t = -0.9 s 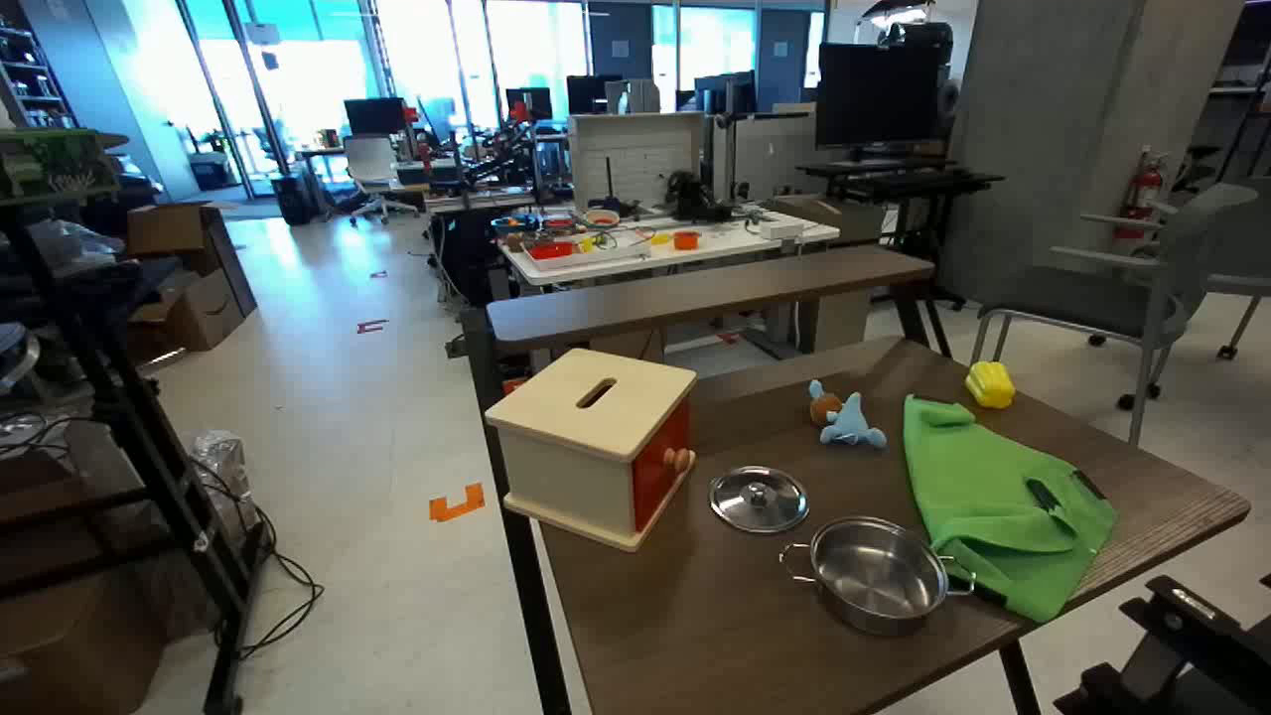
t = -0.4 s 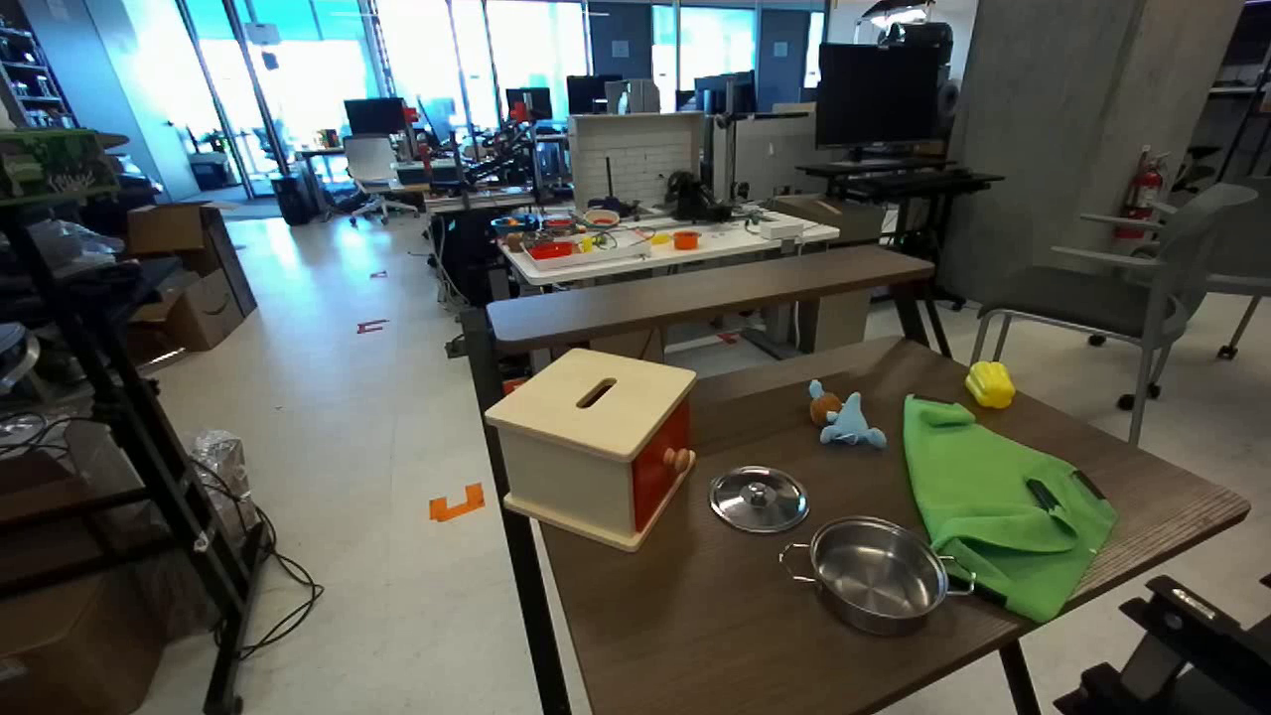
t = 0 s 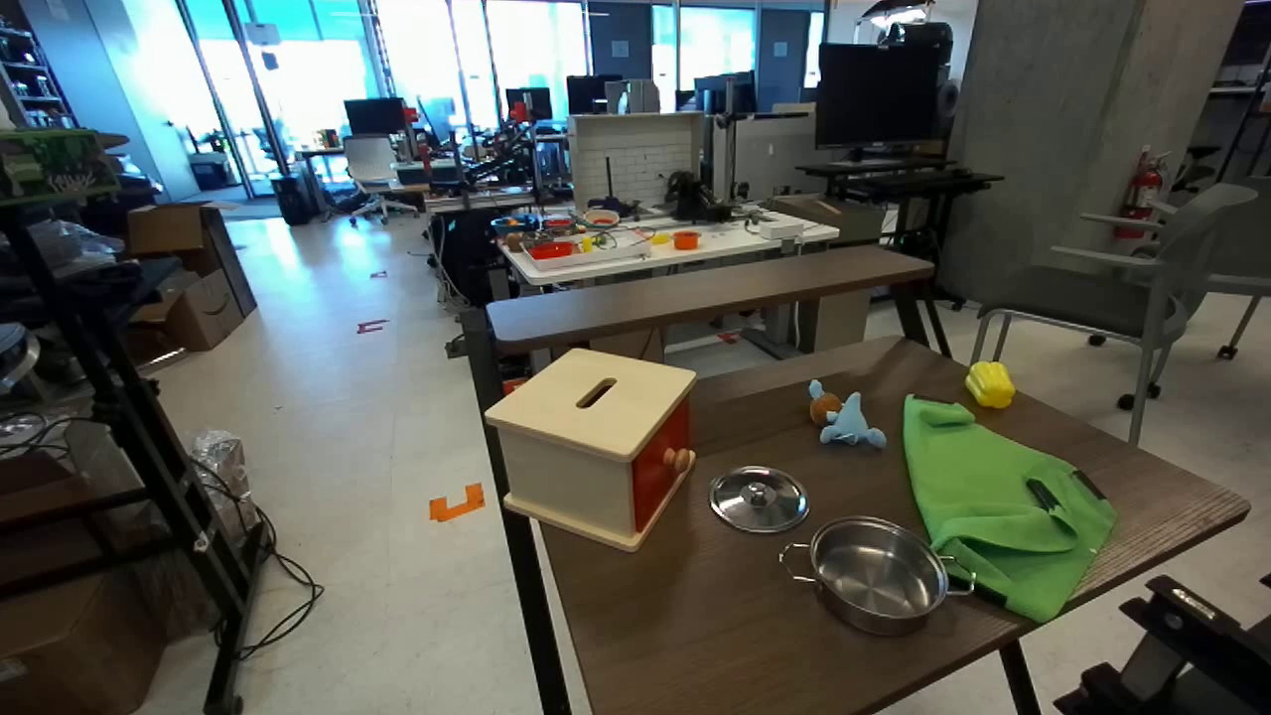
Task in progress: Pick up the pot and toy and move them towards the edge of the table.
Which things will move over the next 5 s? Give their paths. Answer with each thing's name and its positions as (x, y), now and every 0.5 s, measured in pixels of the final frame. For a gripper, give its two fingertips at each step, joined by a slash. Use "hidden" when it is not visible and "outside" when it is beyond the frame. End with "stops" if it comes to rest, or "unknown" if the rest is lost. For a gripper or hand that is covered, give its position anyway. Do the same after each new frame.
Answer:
steel pot: (876, 576) (876, 576) (876, 576) (876, 576) (866, 572) (853, 566) (795, 532) (755, 547) (721, 596) (709, 628) (700, 630)
gripper: outside (1208, 348)/(1103, 360) (1065, 455)/(980, 482) (963, 492)/(885, 526) (914, 509)/(845, 542) (873, 538)/(847, 552) (841, 513)/(836, 516) (804, 518)/(799, 521) (766, 562)/(761, 566) (758, 597)/(753, 601) (751, 589)/(728, 605)

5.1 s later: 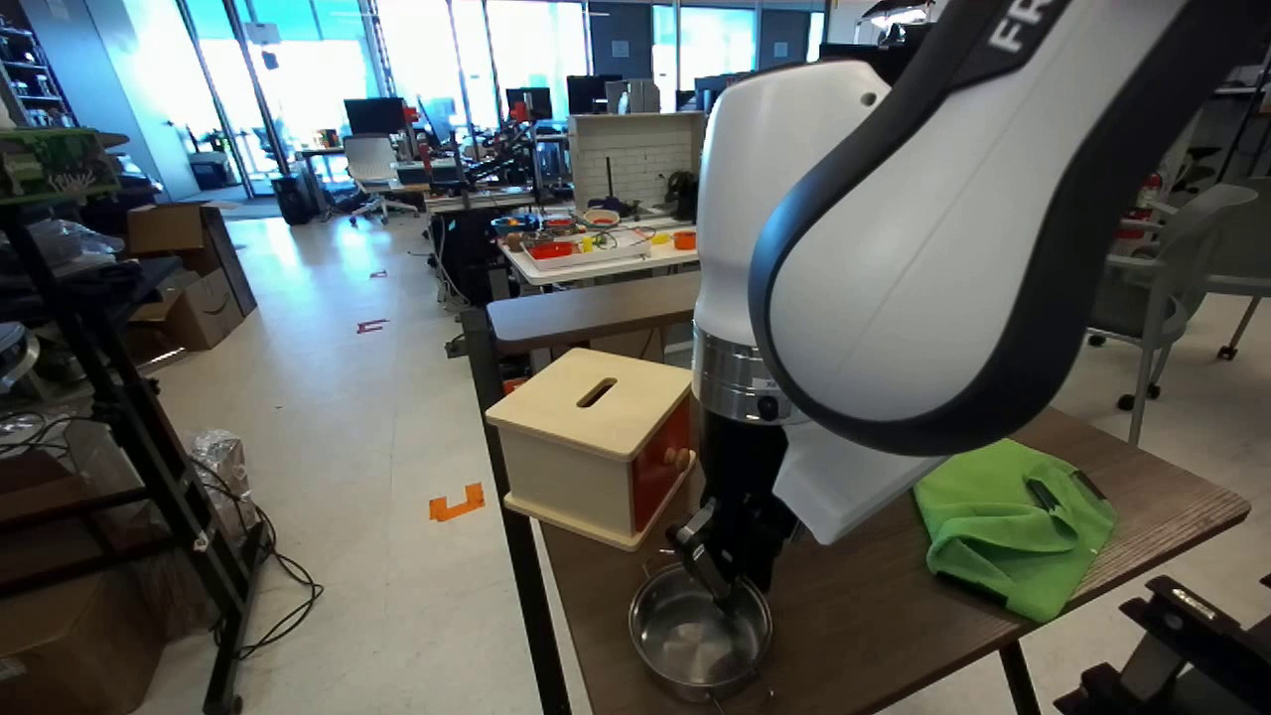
blue and brown plush toy: hidden hidden (844, 417) (844, 417) (844, 417) (844, 417) (842, 417) (840, 417) (854, 431) (936, 494) (970, 557)
gripper: (754, 585)/(726, 606) (795, 533)/(719, 580) (848, 350)/(755, 369) (943, 302)/(857, 306) (947, 377)/(866, 378) (891, 404)/(815, 406) (851, 419)/(806, 420) (828, 419)/(817, 419) (834, 432)/(824, 434) (911, 501)/(900, 505) (945, 557)/(934, 562)

